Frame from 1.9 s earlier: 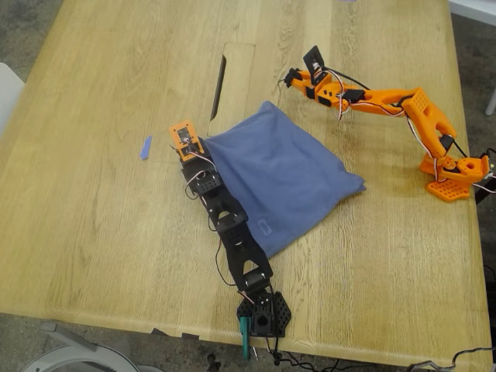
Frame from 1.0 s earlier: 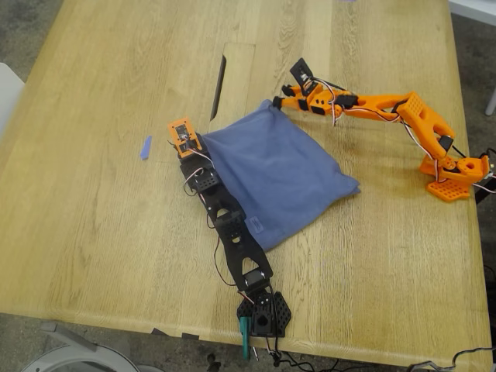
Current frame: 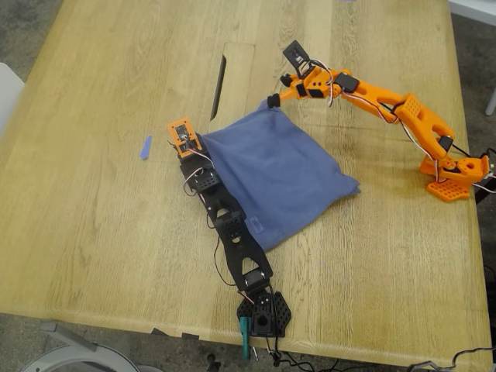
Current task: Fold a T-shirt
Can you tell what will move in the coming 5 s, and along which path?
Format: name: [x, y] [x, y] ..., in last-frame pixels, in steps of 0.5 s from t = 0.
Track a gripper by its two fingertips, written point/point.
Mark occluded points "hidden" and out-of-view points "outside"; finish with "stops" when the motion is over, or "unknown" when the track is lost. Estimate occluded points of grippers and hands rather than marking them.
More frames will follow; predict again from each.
blue T-shirt: [273, 173] [273, 173] [273, 173] [273, 173] [273, 173] [273, 173] [274, 174] [275, 174] [276, 174] [279, 176] [282, 178]
left gripper: [190, 139]/[194, 137] [190, 139]/[194, 137] [190, 139]/[194, 138] [191, 141]/[195, 139] [191, 141]/[195, 140] [193, 143]/[197, 141] [196, 143]/[200, 141] [201, 144]/[205, 143] [206, 148]/[210, 146] [213, 157]/[217, 156] [220, 166]/[224, 165]
right gripper: [283, 80]/[270, 102] [284, 88]/[270, 105] [285, 94]/[269, 109] [281, 98]/[267, 115] [278, 102]/[264, 119] [274, 103]/[263, 115] [270, 108]/[267, 113] [271, 106]/[270, 110] [275, 104]/[274, 108] [284, 106]/[283, 110] [292, 107]/[292, 112]

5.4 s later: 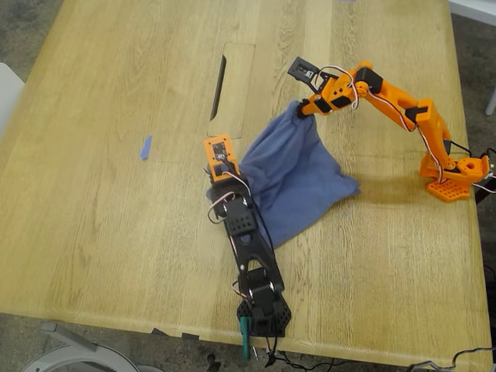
blue T-shirt: [284, 180] [289, 187] [291, 192] [293, 197] [296, 202] [298, 206] [299, 207] [300, 208] [301, 209] stops
left gripper: [226, 174]/[230, 173] [247, 190]/[251, 190] [260, 205]/[265, 206] [270, 220]/[275, 221] [281, 234]/[285, 236] [287, 245]/[295, 249] [277, 241]/[301, 252] [267, 238]/[306, 256] [260, 236]/[311, 256] [263, 238]/[317, 263] [263, 240]/[320, 267]
right gripper: [298, 109]/[300, 113] [313, 127]/[315, 131] [331, 144]/[334, 148] [344, 158]/[347, 162] [354, 170]/[358, 175] [362, 179]/[367, 187] [364, 181]/[371, 198] [367, 182]/[375, 209] [369, 182]/[385, 214] [367, 179]/[387, 212] [360, 175]/[381, 208]

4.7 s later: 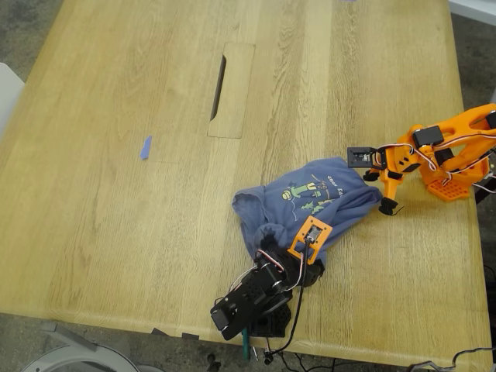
left gripper: [266, 239]/[320, 268] [262, 241]/[319, 266] [270, 232]/[326, 251] [274, 218]/[311, 225] [275, 206]/[294, 202] [271, 202]/[285, 199] [260, 196]/[271, 194] [253, 194]/[264, 191] [261, 197]/[273, 194] [269, 199]/[282, 196] [266, 202]/[278, 198]
right gripper: [366, 177]/[386, 210] [357, 174]/[378, 207] [336, 173]/[352, 206] [327, 180]/[336, 199] [323, 189]/[327, 193] [334, 196]/[339, 202] [352, 195]/[356, 201] [359, 185]/[364, 191] [343, 190]/[348, 196] [327, 194]/[331, 200] [325, 196]/[329, 201]

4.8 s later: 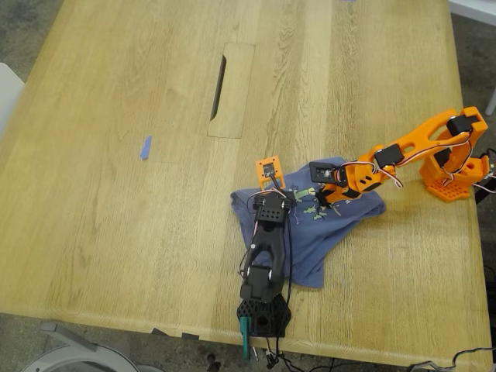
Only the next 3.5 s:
left gripper: [274, 201]/[288, 198] [254, 203]/[265, 198] [234, 205]/[242, 199] [212, 223]/[217, 218] [188, 253]/[189, 249] [194, 274]/[195, 270] [197, 285]/[198, 281] [204, 295]/[204, 291]
right gripper: [318, 197]/[322, 202] [336, 194]/[341, 199] [355, 190]/[360, 196] [373, 172]/[376, 177] [389, 144]/[391, 149] [413, 121]/[415, 125] [426, 125]/[428, 129] [432, 132]/[434, 136]

